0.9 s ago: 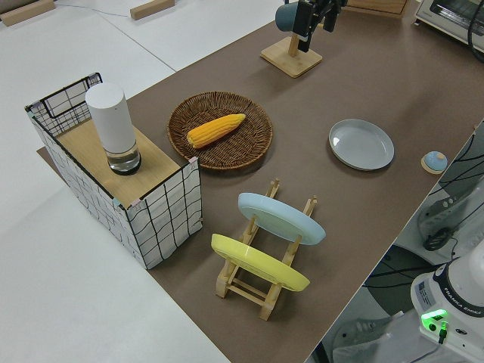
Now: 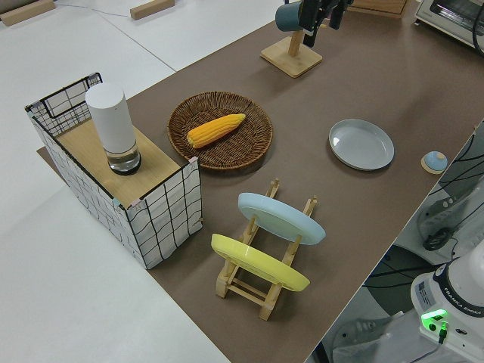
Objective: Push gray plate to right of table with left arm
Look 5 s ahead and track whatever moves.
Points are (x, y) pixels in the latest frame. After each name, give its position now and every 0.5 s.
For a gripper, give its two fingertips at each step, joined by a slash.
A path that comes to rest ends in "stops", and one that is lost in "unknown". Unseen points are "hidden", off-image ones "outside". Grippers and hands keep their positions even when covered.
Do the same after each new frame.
gray plate: (361, 144) (361, 144) (361, 144) (361, 144) (361, 144) (361, 144) (361, 144) (361, 144) (360, 143) (360, 142) (367, 134)
robot gripper: (309, 45)/(334, 28) (307, 76)/(330, 57) (312, 105)/(334, 86) (330, 132)/(349, 112) (347, 160)/(365, 139) (346, 167)/(363, 146) (346, 174)/(362, 153) (347, 173)/(359, 156) (349, 169)/(356, 159) (352, 166)/(354, 161) (364, 159)/(366, 154)

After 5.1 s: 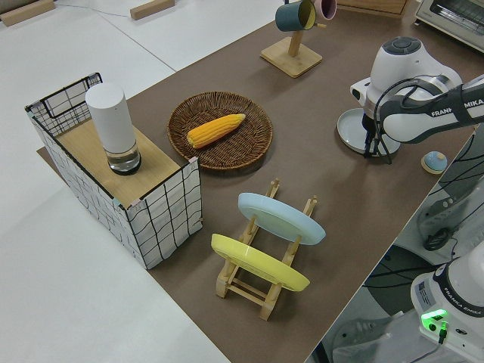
gray plate: (369, 132) (381, 120) (393, 109) (403, 98) (406, 92) stops
robot gripper: (367, 157)/(369, 152) (380, 144)/(382, 139) (393, 131)/(395, 127) (404, 119)/(406, 115) (407, 113)/(409, 109) (408, 111)/(412, 103) (408, 111)/(415, 98) (406, 108)/(415, 91) (394, 93)/(402, 75) (345, 95)/(360, 77) (302, 98)/(324, 79)

